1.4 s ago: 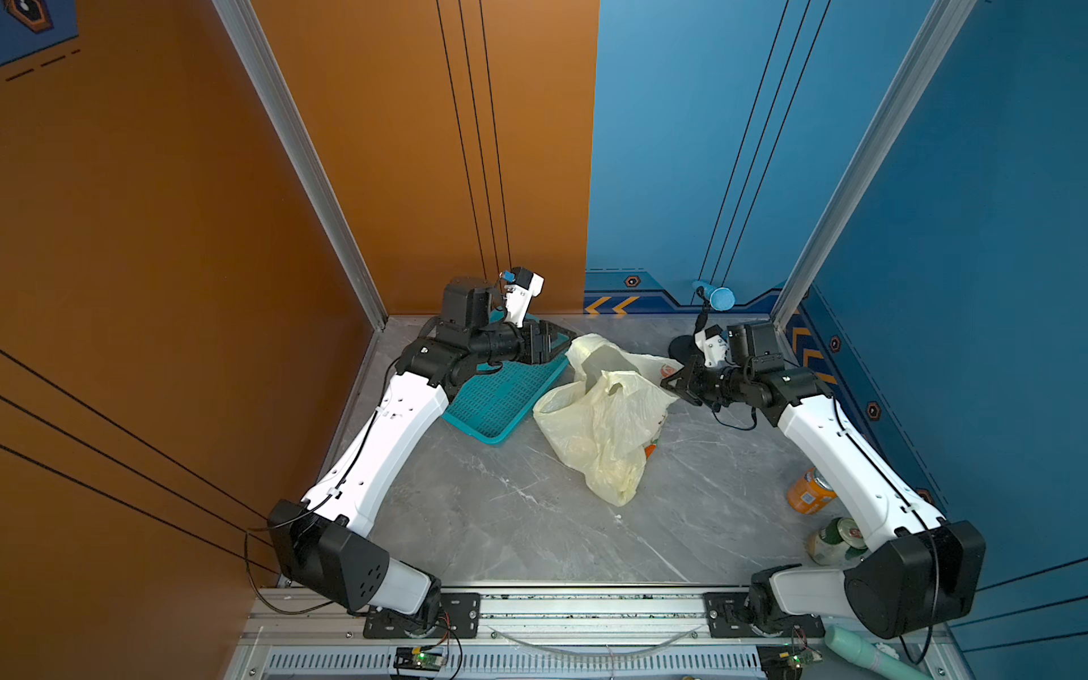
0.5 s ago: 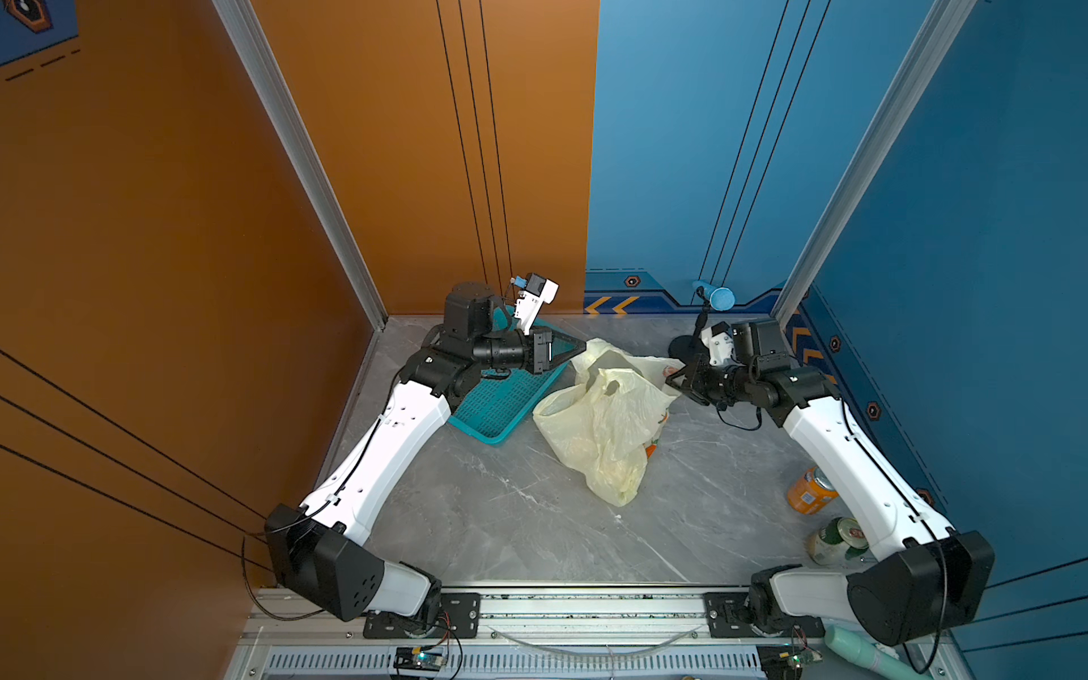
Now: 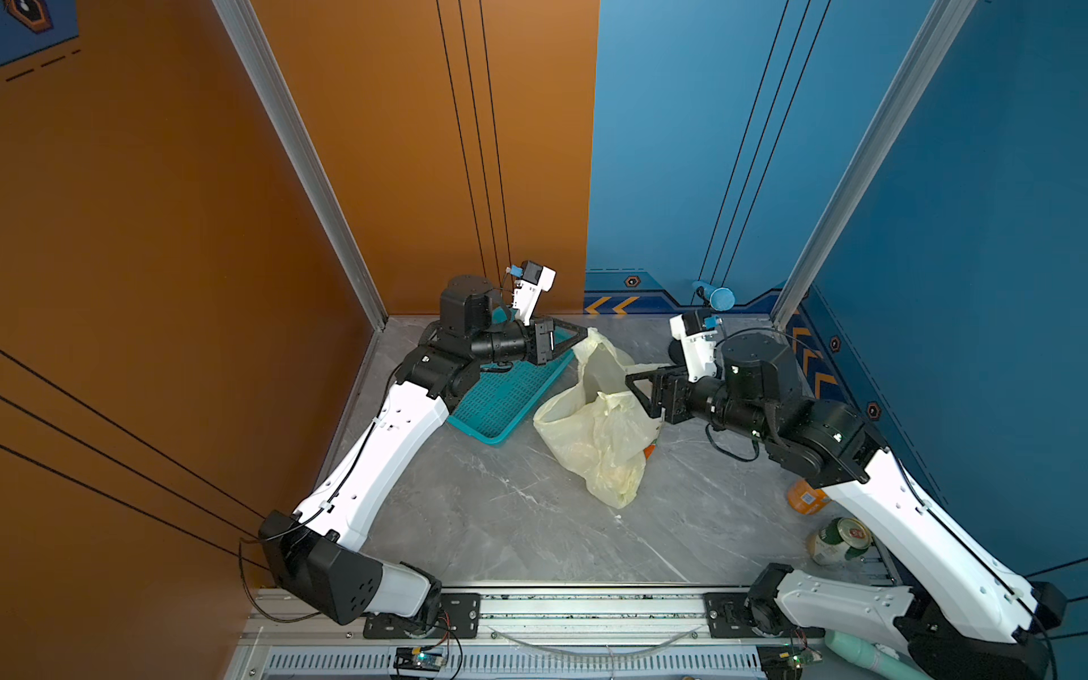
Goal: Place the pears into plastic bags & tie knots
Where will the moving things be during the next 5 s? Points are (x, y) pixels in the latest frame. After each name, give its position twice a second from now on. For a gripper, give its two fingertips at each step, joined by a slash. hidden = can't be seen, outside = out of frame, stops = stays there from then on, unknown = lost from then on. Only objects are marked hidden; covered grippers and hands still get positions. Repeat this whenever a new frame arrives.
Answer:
robot's left gripper: (586, 333)/(587, 333) (584, 328)/(584, 328) (581, 323)/(581, 323) (563, 314)/(563, 314) (567, 319)/(568, 319) (566, 317)/(566, 317) (564, 316)/(564, 316) (529, 312)/(529, 312) (543, 333)/(543, 332) stops
robot's right gripper: (628, 379)/(657, 373) (595, 405)/(625, 392) (604, 401)/(608, 399) (694, 349)/(694, 349) (683, 397)/(712, 396) (650, 408)/(660, 416) (661, 381)/(661, 381) (745, 328)/(745, 328) (737, 358)/(737, 358) (665, 344)/(692, 333) (550, 411)/(574, 370)

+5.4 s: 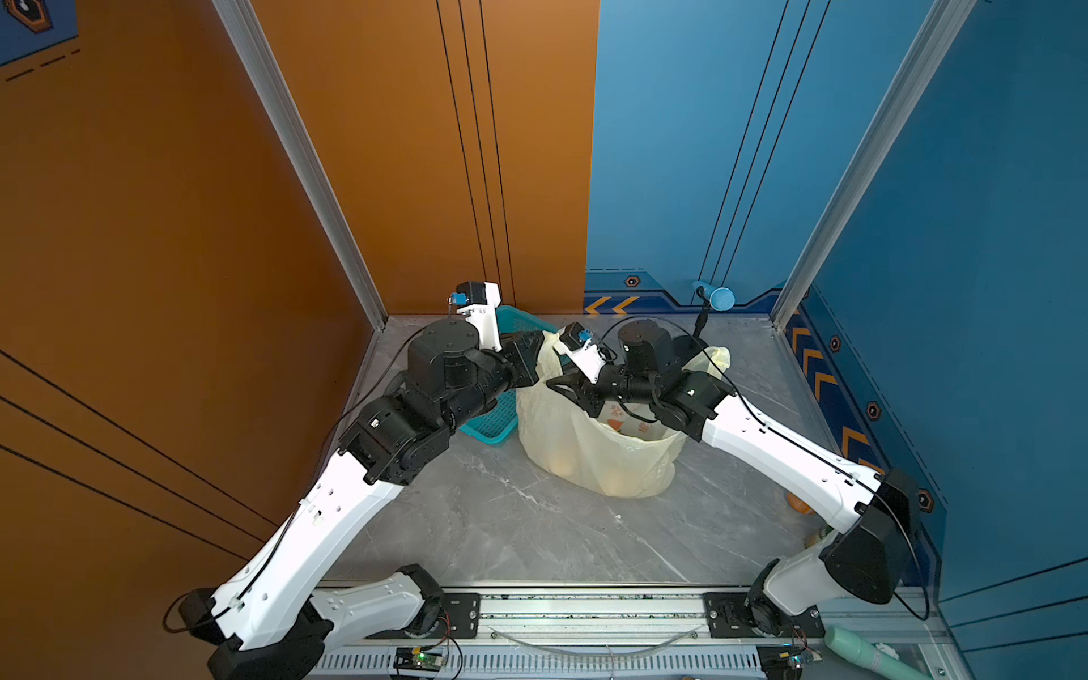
robot's left gripper: (542, 335)/(542, 335) (508, 336)/(545, 346) (562, 357)/(592, 382) (561, 365)/(589, 398) (571, 357)/(588, 373) (576, 365)/(582, 371) (580, 359)/(590, 370) (570, 353)/(570, 354) (555, 346)/(555, 346) stops
robot's right gripper: (548, 383)/(553, 374) (564, 388)/(564, 388) (565, 396)/(565, 396) (567, 393)/(567, 393) (569, 390)/(569, 390) (570, 388)/(570, 388) (570, 389)/(570, 388) (608, 378)/(622, 361) (697, 378)/(719, 369) (673, 386)/(683, 373) (666, 359)/(666, 359)

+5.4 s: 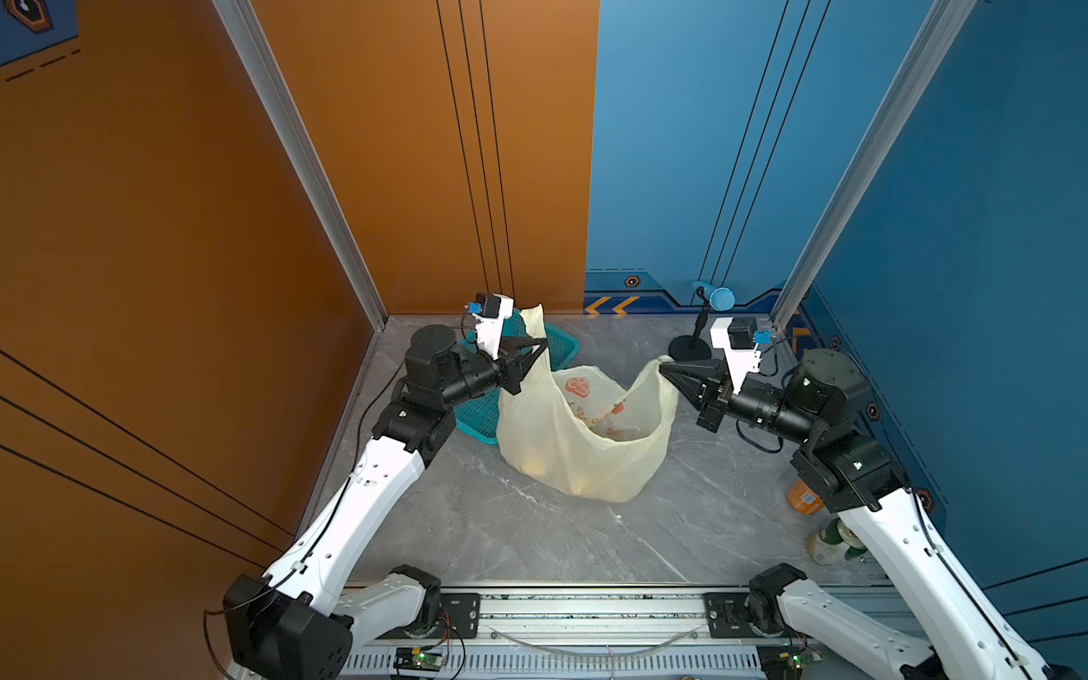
pale yellow plastic bag: (585, 418) (569, 422) (572, 421) (580, 432) (591, 454) (593, 460) stops
robot's left gripper: (545, 341)/(545, 342) (541, 344)/(542, 344) (543, 344)/(543, 344) (550, 351)/(550, 351) (582, 400)/(582, 400) (566, 410)/(577, 424) (560, 412)/(572, 432) (550, 420)/(565, 442) (567, 431)/(572, 439) (553, 425)/(568, 453) (554, 405)/(573, 439)
robot's right gripper: (661, 367)/(662, 367) (669, 376)/(685, 355) (625, 401)/(637, 375) (641, 380)/(641, 379) (624, 419)/(624, 418) (600, 427)/(600, 426) (593, 435)/(593, 434) (600, 447)/(600, 446) (595, 451)/(595, 451) (592, 428)/(592, 428) (592, 421)/(591, 421)

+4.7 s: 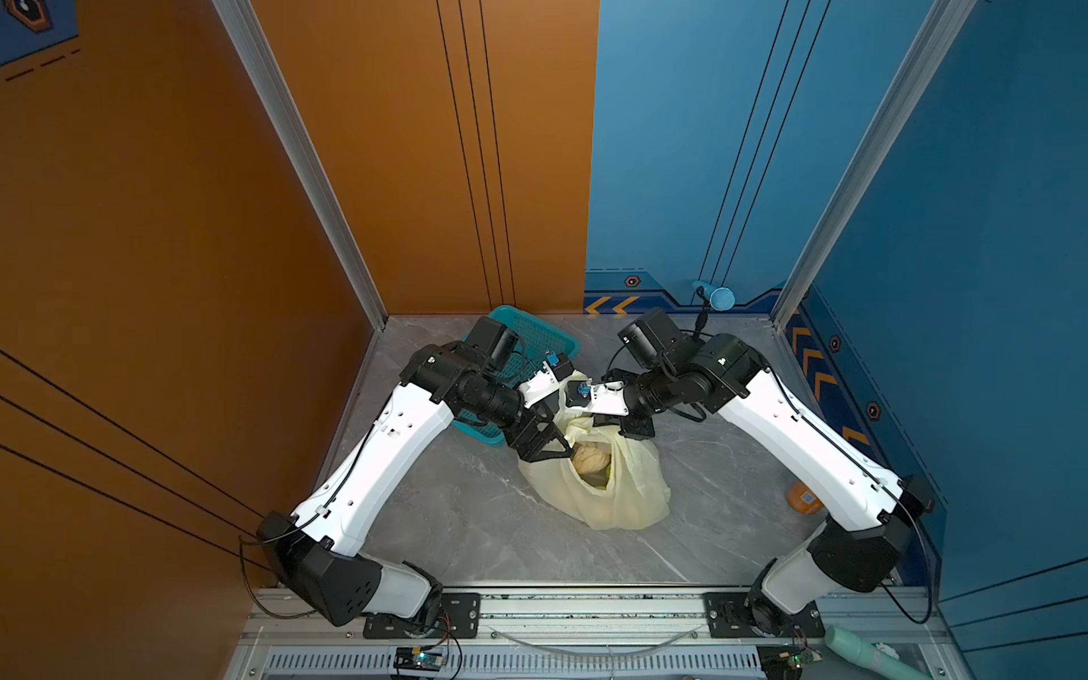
pale yellow plastic bag: (595, 464) (595, 463) (595, 462) (595, 462) (594, 460) (596, 457) (600, 454) (602, 454) (600, 457) (592, 454) (571, 457)
robot's left gripper: (554, 422)/(571, 454) (555, 403)/(574, 439) (561, 400)/(579, 435) (573, 406)/(576, 412) (575, 407)/(577, 410) (575, 404)/(576, 406) (579, 402)/(582, 407) (580, 399)/(580, 399) (577, 404)/(577, 405) (587, 415)/(588, 415) (587, 433)/(587, 433)
robot's right gripper: (591, 424)/(591, 424) (592, 420)/(592, 420) (594, 417)/(594, 416) (588, 419)/(589, 416) (586, 371)/(608, 351) (574, 360)/(575, 359) (595, 347)/(595, 347) (624, 408)/(624, 408) (598, 438)/(598, 438) (594, 423)/(594, 423) (561, 409)/(562, 409)

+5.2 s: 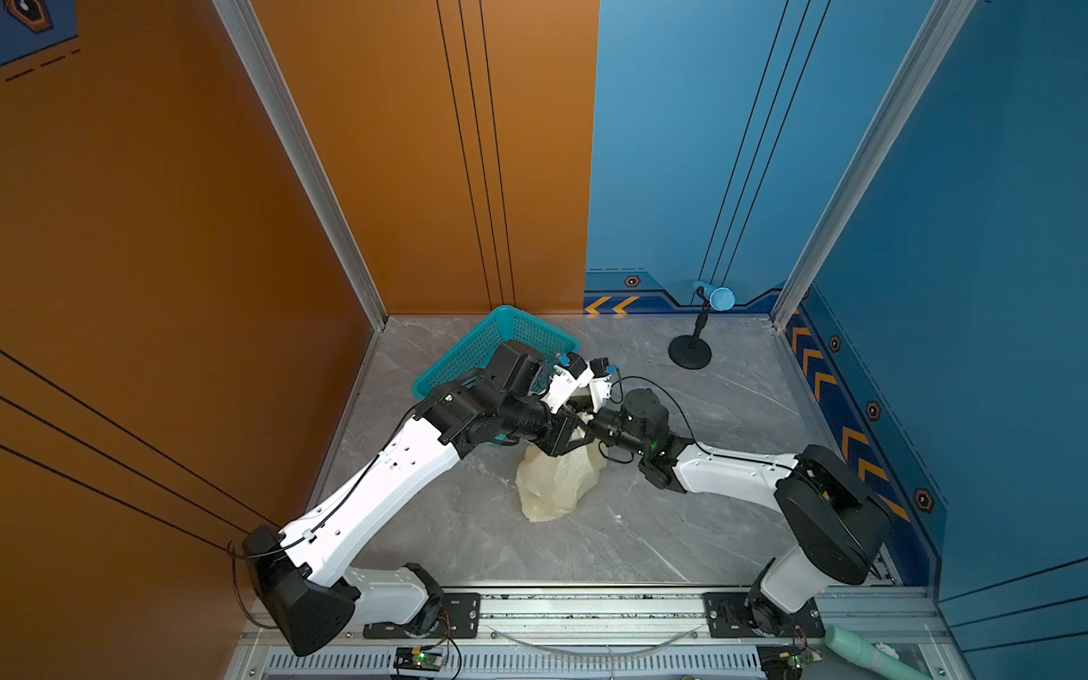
robot's left gripper: (584, 431)/(594, 438) (529, 396)/(543, 400) (522, 426)/(537, 425) (509, 407)/(527, 404) (519, 413)/(527, 408) (520, 410)/(525, 407) (517, 411)/(523, 408) (533, 410)/(535, 410) (535, 415)/(535, 415) stops
robot's right gripper: (547, 402)/(547, 402) (536, 410)/(536, 410) (520, 437)/(520, 437) (520, 423)/(520, 423) (529, 404)/(529, 404) (530, 403)/(530, 403) (529, 406)/(529, 406) (531, 404)/(531, 404) (549, 414)/(556, 406) (577, 457)/(587, 445) (559, 471)/(568, 453)

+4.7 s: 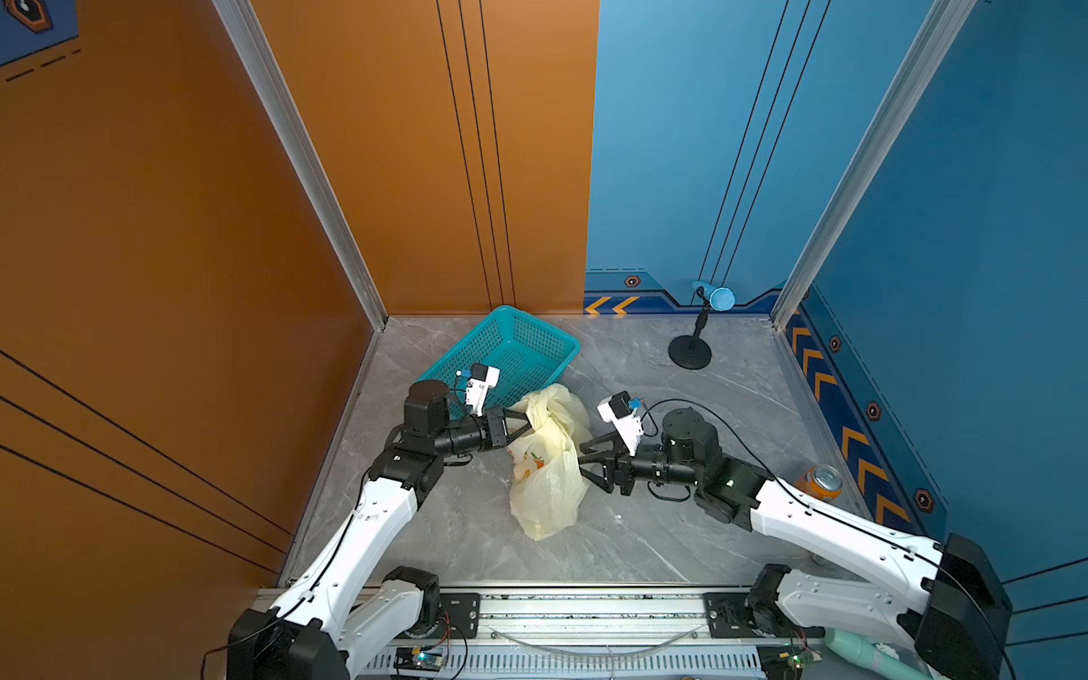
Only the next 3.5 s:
pale yellow plastic bag: (549, 462) (546, 464) (546, 462) (565, 463) (590, 466) (609, 467) stops
robot's left gripper: (536, 420)/(536, 420) (536, 420)/(536, 420) (535, 421)/(535, 421) (494, 408)/(494, 408) (463, 450)/(464, 450) (411, 472)/(448, 446) (406, 452)/(447, 436) (417, 425)/(457, 419)
robot's right gripper: (571, 464)/(580, 449) (552, 463)/(560, 443) (546, 441)/(546, 441) (610, 432)/(610, 432) (704, 442)/(704, 442) (705, 423)/(749, 437) (717, 414)/(761, 421) (711, 411)/(752, 417)

